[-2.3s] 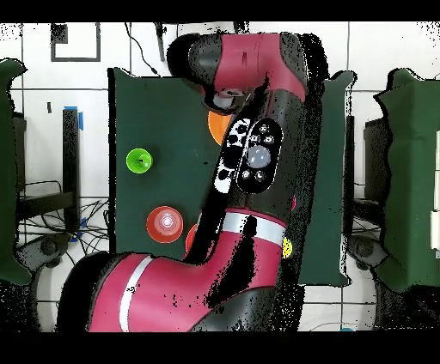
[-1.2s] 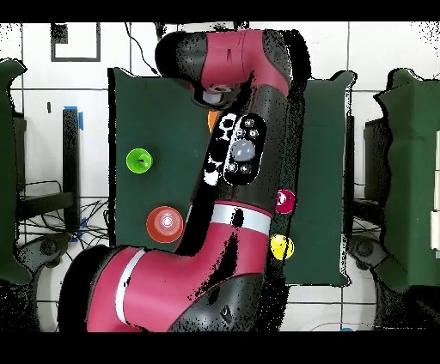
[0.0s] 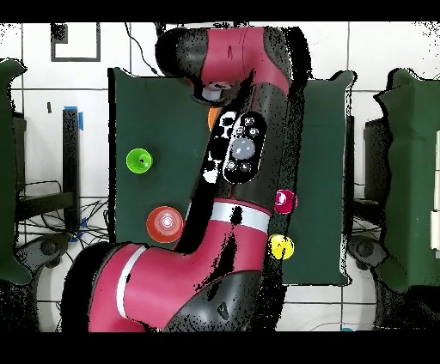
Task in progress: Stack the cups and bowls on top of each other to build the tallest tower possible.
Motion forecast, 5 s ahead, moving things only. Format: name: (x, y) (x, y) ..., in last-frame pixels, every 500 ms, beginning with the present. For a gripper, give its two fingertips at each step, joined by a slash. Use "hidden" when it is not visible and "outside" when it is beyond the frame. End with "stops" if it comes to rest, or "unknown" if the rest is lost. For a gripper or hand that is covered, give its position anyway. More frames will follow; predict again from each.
gripper: (245, 96)/(245, 96) (241, 94)/(241, 94) (239, 96)/(239, 96) (229, 95)/(243, 97) (231, 95)/(245, 97) (234, 98)/(248, 100) (234, 108)/(248, 111) (233, 104)/(247, 107) (233, 98)/(248, 101) (235, 92)/(250, 95) (235, 87)/(250, 90)

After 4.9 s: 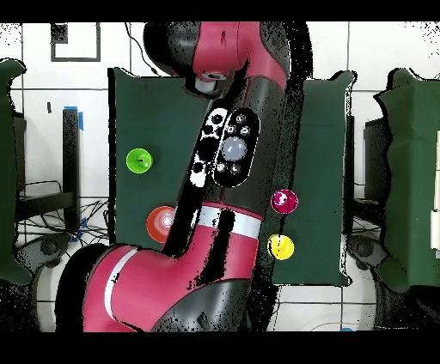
gripper: (235, 88)/(250, 91) (235, 87)/(250, 90) (235, 90)/(250, 92) (235, 93)/(249, 96) (241, 99)/(241, 99) (241, 99)/(241, 99) (234, 98)/(248, 101) (234, 98)/(247, 101) (233, 98)/(248, 100) (231, 95)/(246, 99) (213, 95)/(228, 99)

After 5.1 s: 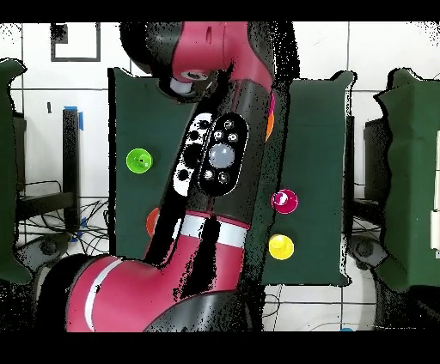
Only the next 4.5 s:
gripper: (208, 95)/(223, 100) (198, 98)/(213, 102) (199, 99)/(214, 104) (199, 101)/(213, 105) (193, 104)/(207, 108) (187, 105)/(201, 110) (179, 109)/(193, 114) (174, 107)/(188, 113) (170, 104)/(183, 110) (166, 104)/(180, 110)

